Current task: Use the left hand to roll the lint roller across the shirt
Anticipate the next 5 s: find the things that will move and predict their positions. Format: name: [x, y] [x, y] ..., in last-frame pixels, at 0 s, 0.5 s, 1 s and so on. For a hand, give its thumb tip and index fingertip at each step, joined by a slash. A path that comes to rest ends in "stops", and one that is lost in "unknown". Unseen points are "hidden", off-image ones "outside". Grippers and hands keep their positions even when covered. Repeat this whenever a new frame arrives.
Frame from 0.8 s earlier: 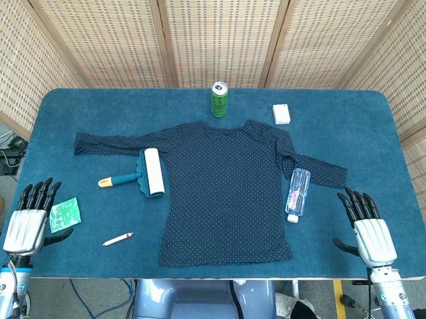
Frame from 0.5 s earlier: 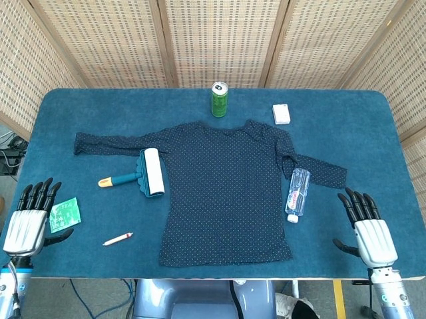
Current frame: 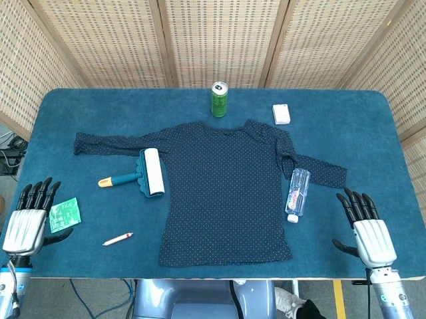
teal lint roller: [143, 174] [143, 174] [143, 174] [143, 174] [143, 174] [143, 174] [143, 174] [143, 174] [145, 167] [151, 167] [160, 168]
left robot hand: [73, 229]/[60, 182] [75, 227]/[62, 180] [85, 204]/[74, 158] [95, 191]/[90, 167] [108, 189]/[105, 170] [117, 187]/[115, 173] [120, 186]/[118, 174] [122, 186]/[119, 175] [122, 178]/[120, 168] [126, 173]/[126, 163] [134, 171]/[134, 163]
right robot hand: [333, 240]/[337, 194] [333, 240]/[338, 193] [334, 239]/[339, 193] [335, 237]/[341, 191] [333, 239]/[338, 193] [332, 240]/[336, 194] [332, 240]/[336, 194] [332, 240]/[336, 194] [333, 240]/[338, 194] [336, 238]/[341, 193] [340, 236]/[346, 190]

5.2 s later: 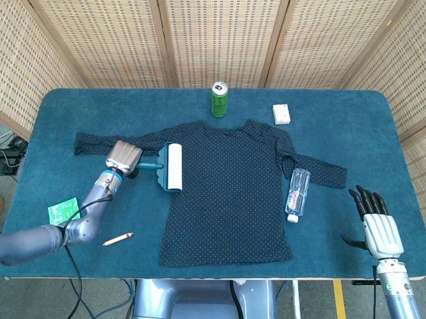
teal lint roller: [164, 167] [178, 168] [202, 170] [212, 171] [182, 170] [158, 168] [181, 170] [204, 173] [197, 174] [169, 173] [149, 175]
left robot hand: [138, 170]/[137, 163] [153, 172]/[155, 165] [181, 174]/[183, 167] [196, 175]/[197, 168] [166, 173]/[167, 165] [139, 171]/[141, 163] [163, 174]/[165, 166] [187, 178]/[190, 170] [181, 178]/[183, 169] [150, 177]/[151, 167] [126, 180]/[130, 160]
right robot hand: [341, 235]/[349, 189] [343, 234]/[352, 189] [344, 234]/[353, 189] [344, 234]/[353, 189] [341, 236]/[349, 189] [339, 237]/[347, 191] [341, 236]/[349, 190] [343, 235]/[352, 189] [343, 236]/[352, 189] [339, 237]/[346, 191] [335, 240]/[341, 193]

